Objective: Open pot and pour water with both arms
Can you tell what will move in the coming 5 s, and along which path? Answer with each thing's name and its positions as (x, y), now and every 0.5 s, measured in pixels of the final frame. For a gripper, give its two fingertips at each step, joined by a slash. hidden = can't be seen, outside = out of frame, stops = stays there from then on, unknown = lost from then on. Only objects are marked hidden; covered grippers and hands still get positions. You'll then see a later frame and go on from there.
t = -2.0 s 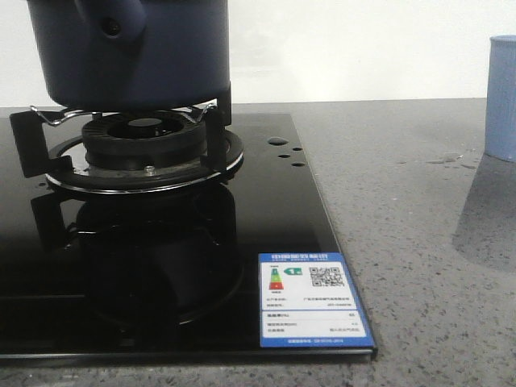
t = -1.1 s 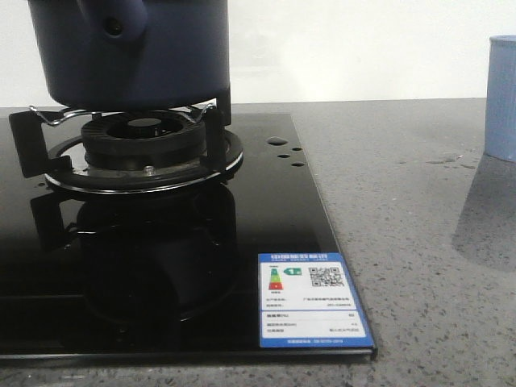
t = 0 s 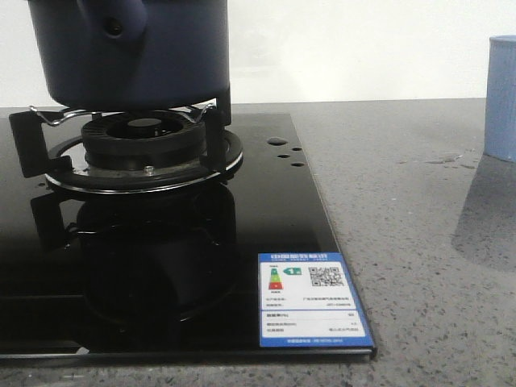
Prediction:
right black gripper: outside outside outside outside outside outside outside outside (505, 109)/(514, 94) (500, 100)/(514, 86) (494, 92)/(514, 80)

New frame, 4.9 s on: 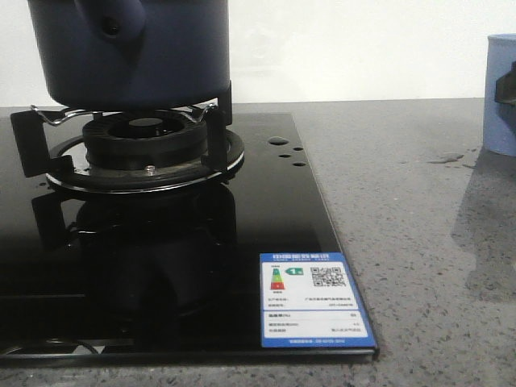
light blue ribbed cup: (501, 95) (501, 95) (501, 95) (502, 95) (503, 94) (501, 55) (459, 17) (389, 3) (335, 3) (295, 3) (282, 4)
right black gripper: (496, 91)/(514, 79) (486, 97)/(514, 83) (481, 98)/(514, 84) (486, 97)/(514, 85) (487, 95)/(514, 84) (486, 51)/(514, 40) outside outside outside outside outside

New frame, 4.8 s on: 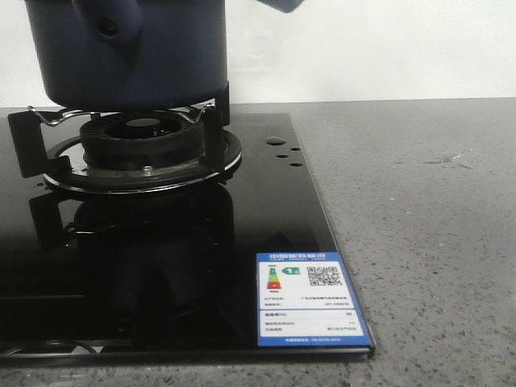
light blue ribbed cup: (282, 4) hidden hidden hidden hidden hidden hidden hidden hidden (506, 79) (502, 90)
right black gripper: outside outside outside outside outside outside outside outside outside (506, 83)/(514, 76) (499, 94)/(514, 84)

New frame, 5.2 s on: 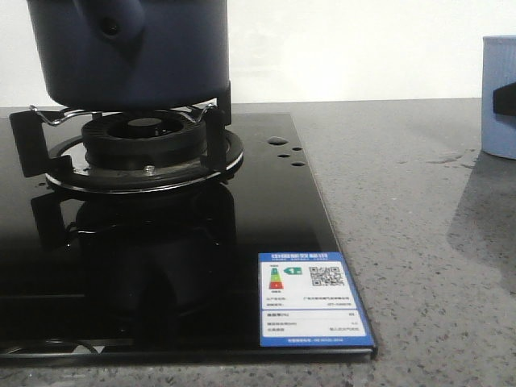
right black gripper: (494, 102)/(514, 90) (495, 106)/(514, 94) (497, 112)/(514, 98) outside outside outside outside outside outside outside outside

